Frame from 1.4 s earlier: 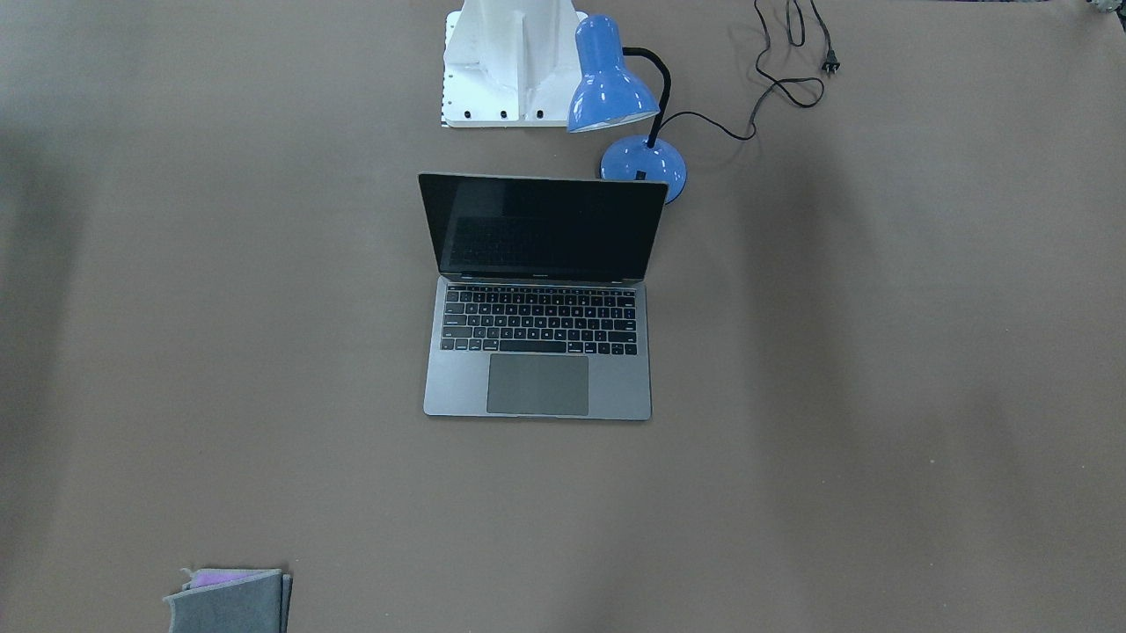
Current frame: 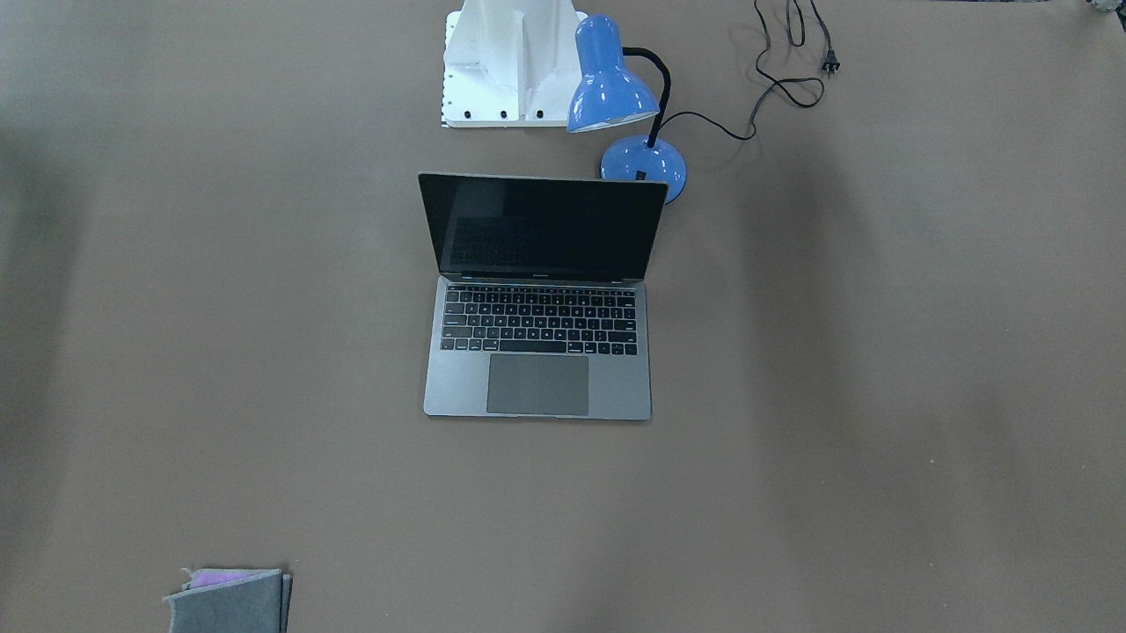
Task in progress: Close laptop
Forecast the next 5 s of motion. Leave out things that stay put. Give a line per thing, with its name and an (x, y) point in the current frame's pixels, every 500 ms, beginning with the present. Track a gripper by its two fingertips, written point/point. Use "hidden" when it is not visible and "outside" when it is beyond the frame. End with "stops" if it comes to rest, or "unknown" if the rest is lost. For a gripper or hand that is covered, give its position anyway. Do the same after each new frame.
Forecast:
robot's left gripper: outside outside outside outside outside outside/(1083, 273) (957, 310)/(906, 298) (804, 285)/(798, 283) (744, 245)/(744, 245) (693, 207)/(693, 207) (654, 177)/(654, 177)
robot's right gripper: outside outside outside outside outside outside (11, 261)/outside (216, 244)/(187, 253) (317, 205)/(317, 205) (376, 175)/(376, 175) (400, 163)/(400, 163)

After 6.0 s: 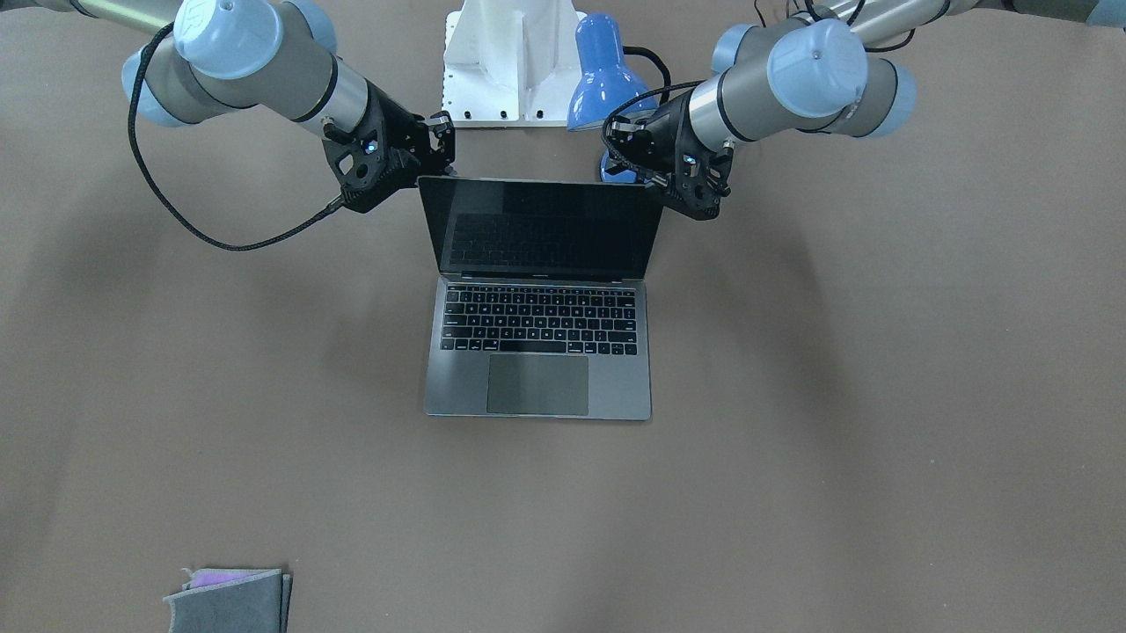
silver laptop: (540, 297) (540, 313) (540, 329) (540, 343) stops
robot's left gripper: (601, 170)/(601, 170) (586, 206)/(586, 206) (582, 268)/(582, 268) (583, 312)/(583, 312) (568, 371)/(568, 371) (570, 388)/(570, 388) (557, 384)/(557, 384) (651, 381)/(626, 377) (978, 346)/(908, 348) outside/(1118, 285) outside
robot's right gripper: (459, 183)/(459, 183) (449, 210)/(449, 210) (466, 252)/(466, 252) (469, 323)/(469, 323) (474, 373)/(474, 373) (478, 398)/(478, 398) (483, 398)/(483, 398) (404, 384)/(378, 389) (144, 418)/(71, 420) outside outside

